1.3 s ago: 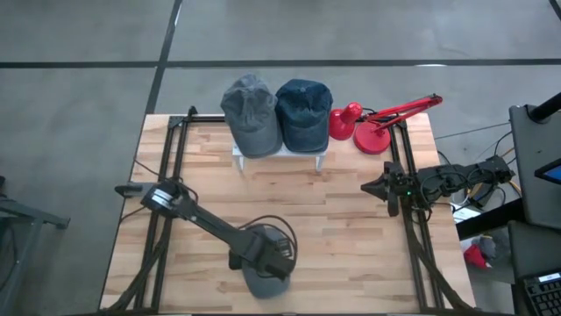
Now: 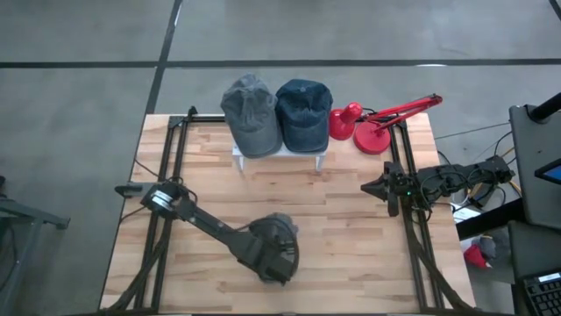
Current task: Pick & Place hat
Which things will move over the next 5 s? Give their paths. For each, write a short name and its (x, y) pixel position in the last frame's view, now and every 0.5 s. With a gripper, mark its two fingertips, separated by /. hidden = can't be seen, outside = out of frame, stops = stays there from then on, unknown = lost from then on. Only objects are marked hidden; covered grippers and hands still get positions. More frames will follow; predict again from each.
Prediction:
gray baseball cap: (273, 248) (267, 199) (261, 150) (254, 101) (256, 104) (255, 97) (249, 97) (252, 108) (257, 116) stops
robot's left gripper: (280, 243)/(281, 243) (281, 205)/(281, 205) (268, 143)/(268, 143) (253, 95)/(253, 95) (256, 93)/(256, 93) (260, 91)/(260, 91) (244, 85)/(244, 85) (248, 101)/(249, 101) (260, 112)/(261, 112) (260, 112)/(263, 112) (252, 107)/(264, 107)

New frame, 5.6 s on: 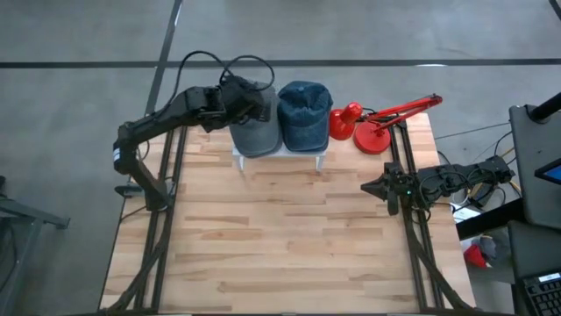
robot's left gripper: (243, 97)/(256, 98) (223, 105)/(236, 109) (229, 123)/(239, 130) (232, 150)/(236, 159) (223, 158)/(225, 166) (215, 161)/(217, 170) (216, 164)/(218, 174) stops
robot's right gripper: (360, 188)/(360, 187) (360, 188)/(360, 187) (360, 188)/(360, 187) (360, 188)/(360, 187) (360, 187)/(360, 187) (367, 183)/(367, 183) (362, 188)/(362, 187) (358, 199)/(358, 198) stops

